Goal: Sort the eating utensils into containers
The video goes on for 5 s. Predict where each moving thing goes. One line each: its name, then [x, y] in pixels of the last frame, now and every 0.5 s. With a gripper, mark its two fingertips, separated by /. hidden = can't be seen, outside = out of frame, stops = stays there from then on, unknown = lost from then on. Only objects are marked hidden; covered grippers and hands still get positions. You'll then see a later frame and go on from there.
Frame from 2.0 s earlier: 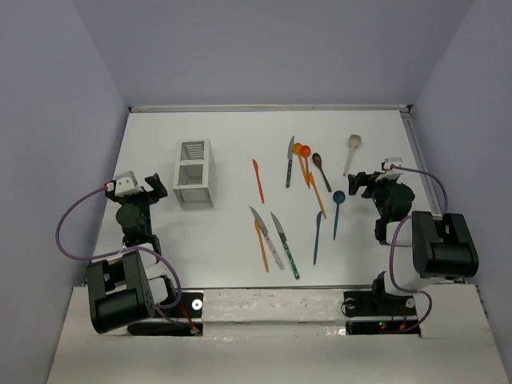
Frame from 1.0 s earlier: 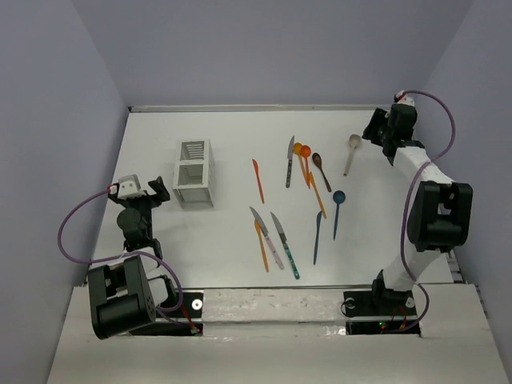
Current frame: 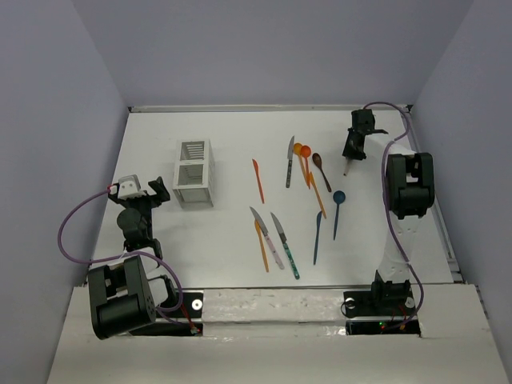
beige spoon: [351, 153] [348, 136] [209, 108] [174, 121] [179, 138] [183, 147] stops
dark brown wooden spoon: [321, 170] [321, 170] [321, 170] [321, 170] [321, 170] [321, 170] [321, 170] [321, 170] [321, 170] [321, 170] [320, 159]
robot's left gripper: [132, 182]/[159, 176] [133, 182]/[159, 176] [132, 182]/[158, 176] [132, 182]/[158, 176] [122, 165]/[151, 161] [115, 169]/[148, 169] [125, 185]/[156, 184] [118, 186]/[149, 184] [87, 200]/[117, 187] [83, 204]/[112, 188] [83, 204]/[112, 188]
robot's right gripper: [349, 156]/[353, 157] [344, 137]/[345, 137] [185, 88]/[185, 87] [173, 134]/[173, 133] [180, 147]/[181, 146] [180, 152]/[186, 142] [205, 113]/[218, 101] [310, 142]/[325, 140] [313, 161]/[326, 158] [315, 169]/[326, 167] [323, 171]/[323, 171]

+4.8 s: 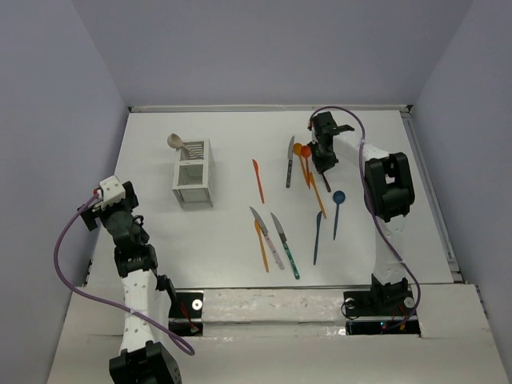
dark brown wooden spoon: [321, 170] [318, 138] [184, 90] [185, 126] [187, 139] [189, 146] stops
blue plastic spoon: [338, 211] [338, 211] [338, 211] hidden hidden [338, 211] [338, 211] [338, 211] [345, 210] [257, 151] [178, 116]
robot's left gripper: [83, 204]/[112, 188] [83, 203]/[113, 188] [84, 202]/[113, 188] [85, 202]/[114, 187] [85, 202]/[115, 187] [87, 202]/[116, 188] [87, 200]/[117, 187] [86, 201]/[116, 186] [87, 201]/[117, 187] [90, 200]/[119, 187] [126, 172]/[157, 172]
robot's right gripper: [321, 172]/[323, 171] [323, 150]/[323, 150] [186, 90]/[186, 90] [182, 133]/[182, 133] [183, 143]/[187, 137] [211, 113]/[223, 102] [327, 192]/[342, 194] [332, 217]/[344, 218] [344, 215]/[344, 215] [286, 110]/[286, 110] [177, 125]/[177, 125]

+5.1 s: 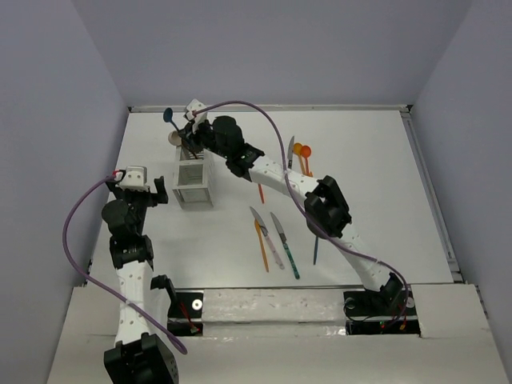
blue plastic spoon: [177, 127] [178, 132] [175, 151] [177, 158] stops
red-orange plastic spoon: [306, 163] [306, 163] [306, 163] [306, 163] [306, 163] [306, 163] [306, 163] [306, 163] [310, 163] [305, 136] [204, 115]
robot's left gripper: [131, 174]/[161, 175] [138, 176]/[168, 179] [138, 175]/[167, 179] [134, 176]/[164, 178] [114, 154]/[145, 156] [124, 182]/[152, 182] [120, 187]/[150, 186] [120, 186]/[149, 185] [119, 186]/[149, 185] [119, 185]/[149, 184] [123, 185]/[153, 184]
robot's right gripper: [178, 132]/[178, 132] [179, 138]/[179, 138] [182, 147]/[185, 143] [194, 133]/[199, 127] [239, 135]/[248, 130] [300, 166]/[314, 165] [309, 164]/[313, 163] [306, 161]/[310, 161] [309, 160]/[311, 160] [315, 148]/[315, 148] [176, 103]/[176, 103]

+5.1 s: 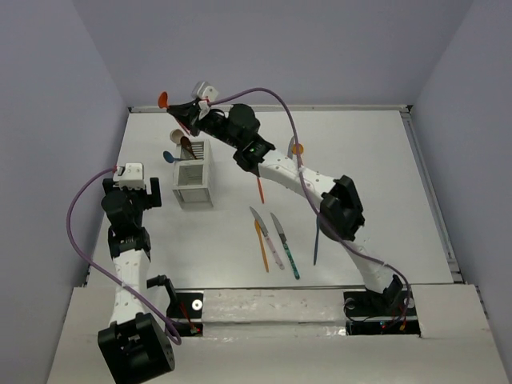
red-orange plastic spoon: [174, 112] [183, 137] [180, 149] stops
yellow-orange plastic spoon: [301, 161] [301, 161] [301, 161] [301, 161] [301, 161] [301, 161] [304, 158] [273, 143] [188, 111] [185, 131] [182, 123]
robot's left gripper: [123, 184]/[152, 184] [121, 182]/[151, 182] [121, 184]/[151, 183] [121, 184]/[151, 182] [118, 184]/[148, 182] [115, 184]/[146, 182] [115, 186]/[145, 183] [113, 186]/[144, 183] [113, 156]/[146, 158] [127, 172]/[156, 174] [127, 173]/[157, 175]
robot's right gripper: [169, 106]/[169, 106] [183, 136]/[183, 136] [185, 148]/[189, 142] [198, 125]/[206, 117] [307, 144]/[323, 143] [298, 166]/[310, 164] [306, 163]/[306, 163] [279, 126]/[279, 126] [188, 116]/[188, 116] [188, 137]/[188, 137] [182, 126]/[182, 126]

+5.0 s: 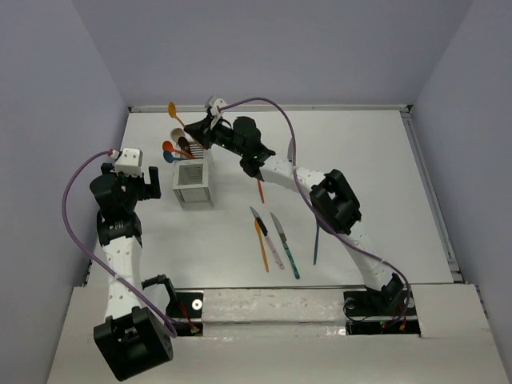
yellow-orange plastic spoon: [182, 123] [179, 128] [184, 137] [183, 151] stops
yellow-orange plastic knife: hidden [320, 194] [320, 194] [320, 194] [320, 194] [320, 194] [320, 194] [321, 194] [311, 181] [258, 158] [203, 147]
robot's left gripper: [127, 173]/[157, 175] [126, 173]/[156, 175] [125, 173]/[155, 175] [124, 173]/[154, 175] [123, 175]/[153, 177] [124, 178]/[154, 180] [125, 178]/[155, 181] [125, 178]/[155, 181] [123, 180]/[153, 183] [122, 165]/[154, 172] [128, 159]/[159, 168]
robot's right gripper: [183, 128]/[183, 128] [180, 132]/[180, 132] [185, 146]/[189, 142] [187, 149]/[197, 136] [217, 113]/[234, 99] [316, 179]/[332, 178] [316, 198]/[327, 197] [322, 195]/[322, 195] [329, 180]/[329, 180] [272, 167]/[272, 167] [191, 143]/[191, 143]

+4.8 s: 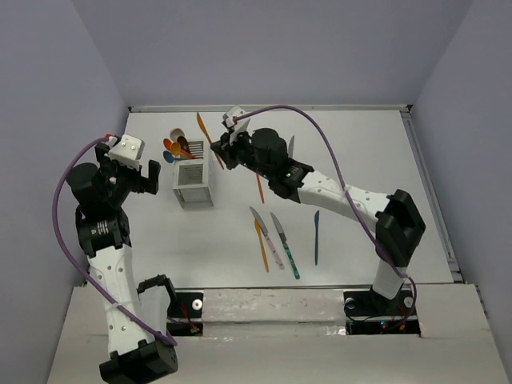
yellow-orange plastic knife: [210, 140] [190, 162] [184, 169] stops
blue plastic knife: [317, 236] [317, 236] [317, 236] [317, 236] [317, 236] [317, 236] [313, 223] [266, 169] [199, 134] [182, 156] [184, 165]
robot's left gripper: [128, 153]/[160, 165] [127, 171]/[157, 176] [126, 173]/[157, 178] [127, 172]/[158, 177] [132, 175]/[162, 181] [128, 181]/[158, 186] [123, 184]/[153, 188] [120, 184]/[151, 186] stops
robot's right gripper: [212, 143]/[212, 143] [181, 166]/[181, 166] [185, 177]/[189, 170] [215, 158]/[227, 150] [304, 235]/[319, 234] [312, 246]/[324, 246] [314, 241]/[314, 241] [283, 167]/[283, 167] [187, 142]/[187, 142] [187, 168]/[187, 168] [187, 171]/[189, 166]

